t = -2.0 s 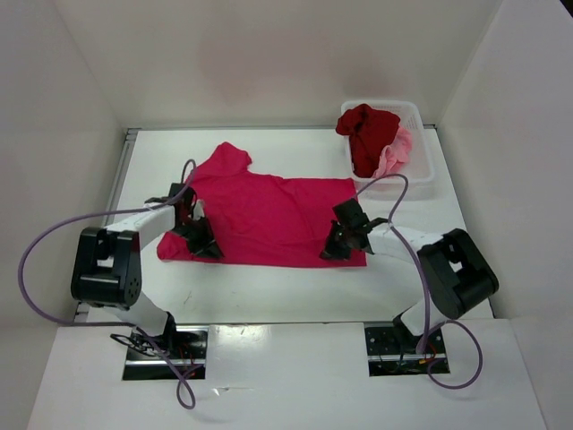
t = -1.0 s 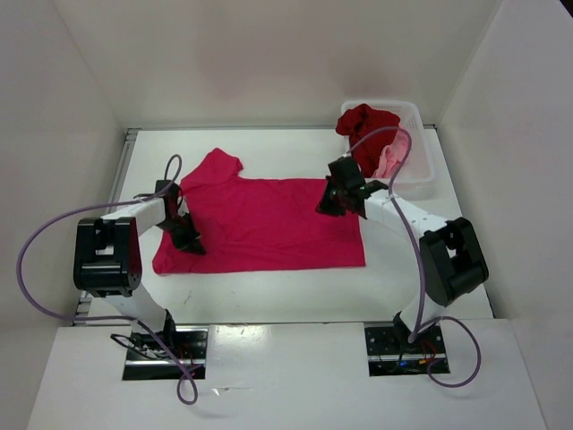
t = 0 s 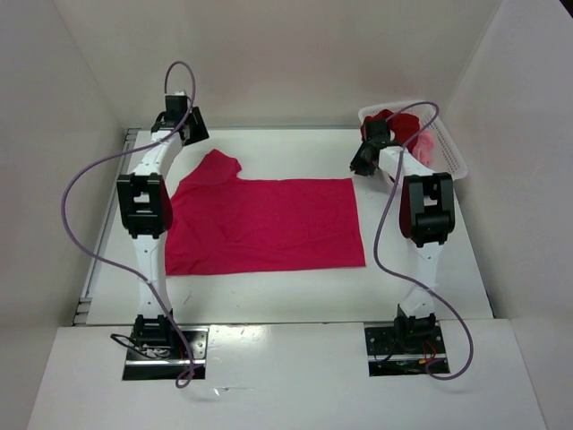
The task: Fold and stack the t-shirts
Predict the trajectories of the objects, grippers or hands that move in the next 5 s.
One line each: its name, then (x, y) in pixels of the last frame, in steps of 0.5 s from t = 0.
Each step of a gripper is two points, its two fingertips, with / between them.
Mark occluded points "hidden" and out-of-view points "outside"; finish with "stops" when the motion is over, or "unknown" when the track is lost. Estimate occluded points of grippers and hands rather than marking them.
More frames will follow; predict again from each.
crimson t-shirt: (257, 223) (257, 223) (257, 223) (257, 223) (257, 223) (256, 224) (256, 228) (256, 235) stops
robot's left gripper: (188, 142)/(205, 136) (207, 142)/(220, 140) (207, 149)/(218, 148) (214, 151)/(214, 151) (212, 148)/(212, 148) (206, 147)/(206, 147) (197, 167)/(197, 167) (189, 196)/(189, 196) (184, 217)/(184, 217) (189, 224)/(189, 224) (186, 223)/(194, 222)
robot's right gripper: (352, 171)/(354, 172) (349, 165)/(352, 167) (352, 178)/(356, 180) (355, 177)/(361, 180) (348, 178)/(352, 180) (351, 182)/(351, 182) (359, 190)/(359, 190) (362, 202)/(362, 202) (362, 208)/(362, 208) (361, 213)/(361, 213) (363, 213)/(365, 214)

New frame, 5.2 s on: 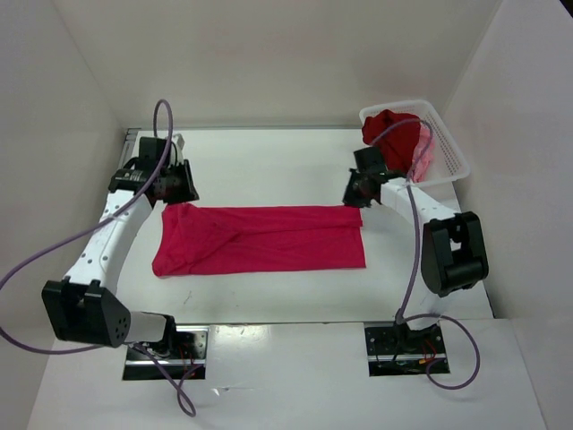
robot's left gripper: (190, 199)/(198, 197) (191, 207)/(199, 203) (168, 212)/(181, 204) (178, 212)/(185, 209) (181, 213)/(181, 213) (176, 217)/(176, 217) (171, 225)/(172, 224) (163, 207)/(176, 202) (177, 214)/(186, 210) (182, 207)/(182, 207) (175, 201)/(185, 197)
robot's right gripper: (345, 204)/(345, 204) (246, 205)/(246, 205) (204, 225)/(209, 224) (209, 218)/(217, 216) (216, 229)/(223, 227) (226, 233)/(226, 233) (239, 250)/(241, 250) (233, 247)/(236, 246) (223, 243)/(223, 243) (218, 255)/(218, 255) (224, 266)/(224, 266)

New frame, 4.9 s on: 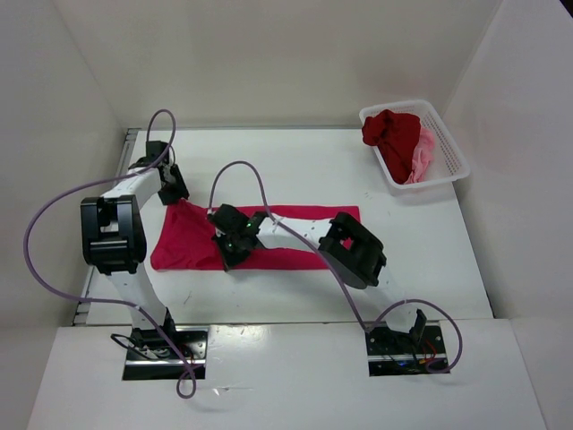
robot's left gripper: (176, 202)/(185, 198) (182, 205)/(186, 203) (220, 246)/(227, 243) (214, 262)/(225, 258) (221, 247)/(221, 247) (205, 259)/(206, 258) (199, 242)/(201, 240) (196, 216)/(196, 216) (195, 212)/(195, 212) (200, 204)/(200, 204) (206, 200)/(206, 200)
robot's right gripper: (225, 270)/(225, 270) (208, 244)/(208, 244) (241, 243)/(241, 243) (244, 242)/(244, 242) (236, 234)/(236, 234) (233, 248)/(233, 248) (231, 238)/(232, 238) (200, 187)/(200, 187) (204, 204)/(215, 201) (205, 215)/(209, 215) (216, 196)/(216, 196)

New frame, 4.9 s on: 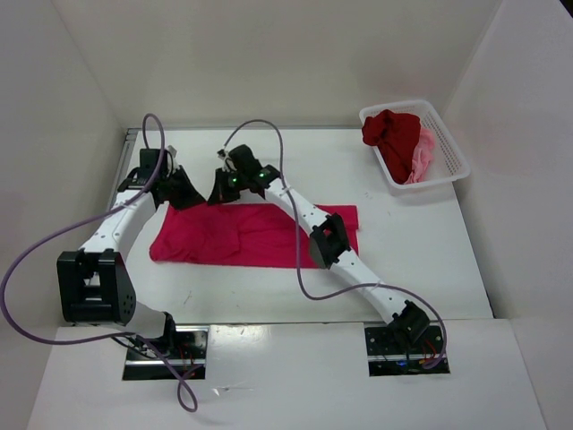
crimson t-shirt: (256, 235) (296, 203) (298, 203) (298, 203) (298, 203) (286, 223) (282, 232) stops
robot's left gripper: (204, 200)/(204, 200) (244, 216)/(244, 216) (296, 249)/(303, 247) (300, 272)/(309, 268) (320, 274)/(320, 274) (283, 292)/(283, 292) (246, 275)/(265, 269) (227, 184)/(239, 177) (226, 166)/(230, 164) (234, 157)/(234, 157) (237, 127)/(244, 123)
robot's right gripper: (209, 205)/(209, 205) (279, 147)/(286, 151) (286, 96)/(297, 101) (342, 114)/(353, 118) (361, 139)/(371, 144) (317, 190)/(327, 193) (299, 207)/(302, 207) (300, 209)/(300, 209) (301, 212)/(301, 212) (302, 214)/(302, 214) (296, 207)/(300, 207)

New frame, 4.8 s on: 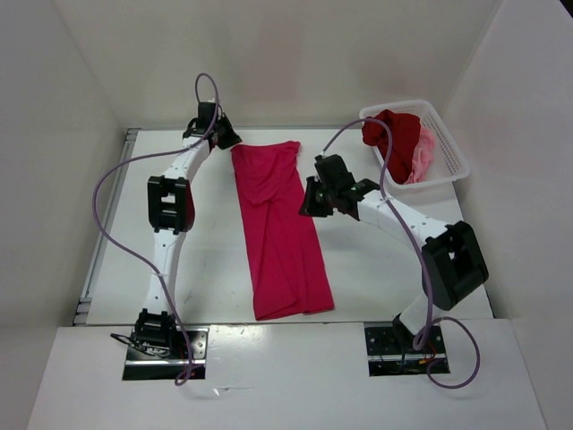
crimson t-shirt: (280, 230) (280, 230) (280, 230) (280, 230) (280, 230) (280, 230) (277, 226) (274, 208) (272, 197) stops
robot's left gripper: (240, 140)/(240, 140) (224, 135)/(235, 130) (241, 260)/(247, 258) (239, 317)/(254, 309) (246, 310)/(258, 305) (255, 316)/(265, 312) (263, 315)/(263, 315) (250, 264)/(250, 264) (243, 210)/(243, 210) (244, 200)/(245, 199) (237, 187)/(243, 184)
robot's right gripper: (300, 213)/(302, 213) (303, 208)/(303, 208) (320, 246)/(324, 247) (325, 271)/(330, 273) (332, 296)/(335, 299) (329, 302)/(335, 306) (319, 299)/(319, 299) (305, 237)/(305, 237) (303, 197)/(303, 197) (301, 191)/(301, 191) (300, 182)/(300, 182)

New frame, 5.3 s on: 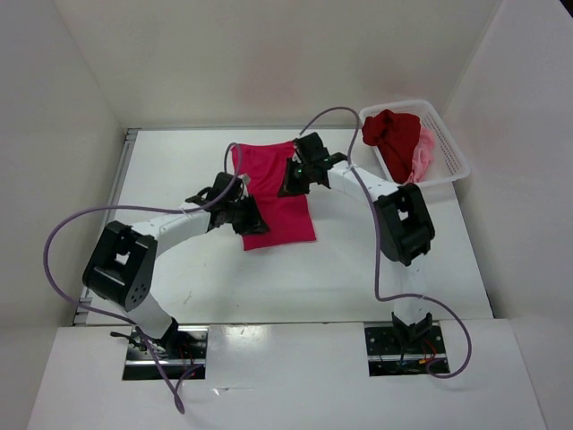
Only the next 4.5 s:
crimson t-shirt: (272, 195) (272, 195) (272, 195) (272, 195) (272, 195) (273, 202) (277, 209) (276, 199) (276, 192) (277, 192)
robot's left gripper: (265, 230)/(268, 229) (255, 251)/(263, 247) (241, 252)/(251, 246) (245, 251)/(252, 246) (246, 249)/(250, 247) (246, 251)/(246, 251) (240, 230)/(240, 230) (235, 174)/(235, 174) (231, 161)/(244, 156) (262, 192)/(269, 189)
robot's right gripper: (279, 195)/(279, 195) (268, 194)/(268, 194) (285, 196)/(289, 197) (310, 226)/(319, 229) (310, 234)/(317, 237) (312, 239)/(312, 239) (320, 218)/(320, 218) (307, 165)/(307, 165) (308, 165)/(313, 167) (291, 170)/(291, 170)

